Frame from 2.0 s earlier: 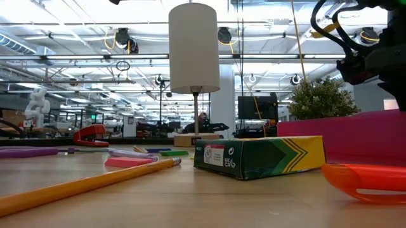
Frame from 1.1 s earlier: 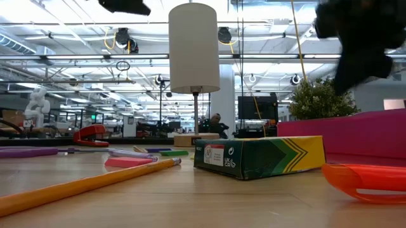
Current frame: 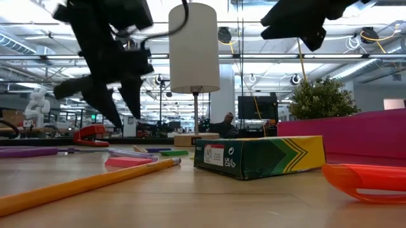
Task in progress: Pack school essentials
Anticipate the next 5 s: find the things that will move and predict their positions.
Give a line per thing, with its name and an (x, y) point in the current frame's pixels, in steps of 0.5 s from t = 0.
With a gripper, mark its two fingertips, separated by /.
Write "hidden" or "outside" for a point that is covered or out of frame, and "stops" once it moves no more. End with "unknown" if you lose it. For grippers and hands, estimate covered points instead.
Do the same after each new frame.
yellow pencil: (141, 151) (141, 151) (141, 151) (141, 151) (142, 151) (144, 151) (148, 149) (152, 145) (172, 116) (182, 99) (184, 95)
purple scissors: (46, 151) (48, 146) (55, 151) (55, 151) (53, 151) (51, 151) stops
dark blue crayon: (157, 150) (157, 150) (157, 150) (157, 150) (162, 150) (167, 150) stops
green crayon: (174, 153) (174, 153) (174, 153) (174, 153) (182, 152) (190, 152) (193, 152) stops
robot's left gripper: (139, 118)/(121, 127) (140, 145)/(122, 152) (138, 143)/(130, 145) (140, 141)/(132, 143) (136, 155)/(128, 157) (128, 147)/(126, 147) (128, 144)/(125, 145) (131, 140)/(128, 141) (142, 119)/(139, 120) (150, 105)/(148, 106) (151, 104)/(149, 105)
robot's right gripper: (262, 22)/(263, 33) (263, 19)/(263, 30) (264, 22)/(264, 32) (264, 22)/(264, 32) (265, 23)/(264, 33) (266, 22)/(265, 33) (264, 24)/(264, 34) (256, 42)/(258, 49) (234, 76)/(236, 78) (224, 79)/(228, 78) (226, 86)/(229, 84)

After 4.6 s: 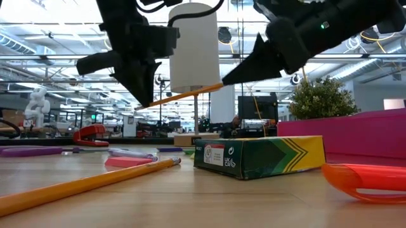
yellow pencil: (183, 96) (184, 94) (184, 93) (198, 88) (230, 76) (263, 64) (291, 51) (327, 64) (353, 102) (348, 109) hidden
robot's left gripper: (150, 105)/(147, 106) (151, 104)/(149, 105) (157, 103)/(155, 104) (156, 104)/(154, 105) (156, 91)/(145, 99) (145, 47)/(135, 48) (144, 45)/(134, 46) (139, 45)/(129, 43) (132, 39)/(121, 35) stops
robot's right gripper: (226, 84)/(230, 82) (225, 85)/(228, 83) (224, 82)/(226, 81) (224, 81)/(225, 81) (229, 81)/(229, 81) (310, 40)/(309, 42) (391, 11)/(389, 14) (377, 37)/(376, 38) (390, 62)/(390, 63) (390, 75)/(389, 75) (395, 73)/(392, 75)

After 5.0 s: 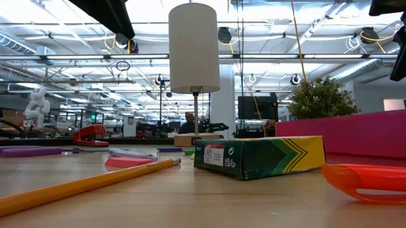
yellow pencil: (84, 185) (84, 185) (84, 185) (84, 185) (83, 183) (81, 173) (86, 170) (92, 169) (87, 168) (80, 166) (80, 165)
robot's left gripper: (132, 37)/(120, 33) (142, 34)/(131, 29) (120, 44)/(103, 25) (95, 109)/(63, 106) (115, 156)/(98, 168) (80, 168)/(65, 180) (82, 170)/(80, 172) (87, 186)/(74, 198) (79, 192)/(76, 195) (93, 122)/(91, 123) (50, 142)/(36, 145)
robot's right gripper: (395, 73)/(392, 75) (358, 59)/(356, 63) (325, 28)/(321, 35) (321, 22)/(318, 30) stops

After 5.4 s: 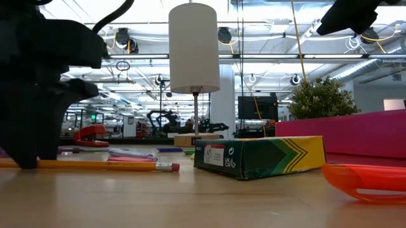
yellow pencil: (79, 165) (80, 165) (89, 134) (121, 50) hidden hidden hidden (218, 1) (218, 1) stops
robot's left gripper: (50, 170)/(32, 176) (44, 175)/(39, 177) (47, 148)/(41, 149) (95, 66)/(91, 65) outside outside outside outside outside outside outside
robot's right gripper: (321, 22)/(318, 30) (321, 22)/(318, 30) (321, 22)/(318, 30) (316, 21)/(313, 29) outside outside/(232, 2) outside outside outside/(218, 8) (217, 0)/(219, 11) outside

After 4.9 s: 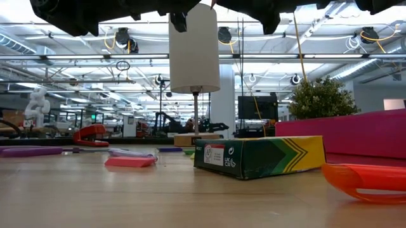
yellow pencil: (214, 1) (217, 1) (238, 3) (293, 25) (349, 84) (352, 105) hidden hidden hidden hidden hidden
magenta pencil case: (350, 139) (350, 139) (350, 139) (350, 139) (350, 139) (350, 139) (350, 139) (350, 139) (350, 139) (353, 125) (351, 137)
robot's left gripper: outside outside outside (171, 1)/outside (171, 8)/outside stops
robot's right gripper: outside/(218, 1) outside (236, 8)/(236, 9) (309, 53)/(309, 53) (373, 104)/(374, 104) (395, 132)/(397, 134) (397, 132)/(399, 135) (392, 124)/(397, 131) (342, 115)/(348, 120) (348, 137)/(355, 139) (347, 136)/(349, 136)

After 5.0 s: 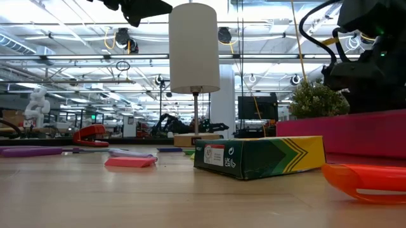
robot's right gripper: (347, 136)/(349, 136) (346, 134)/(347, 135) (344, 135)/(344, 135) (343, 145)/(343, 145) (339, 137)/(340, 137) (323, 127)/(323, 127) (323, 140)/(323, 140) (330, 137)/(330, 137) (328, 129)/(328, 129) (328, 133)/(328, 133) (335, 146)/(335, 146)

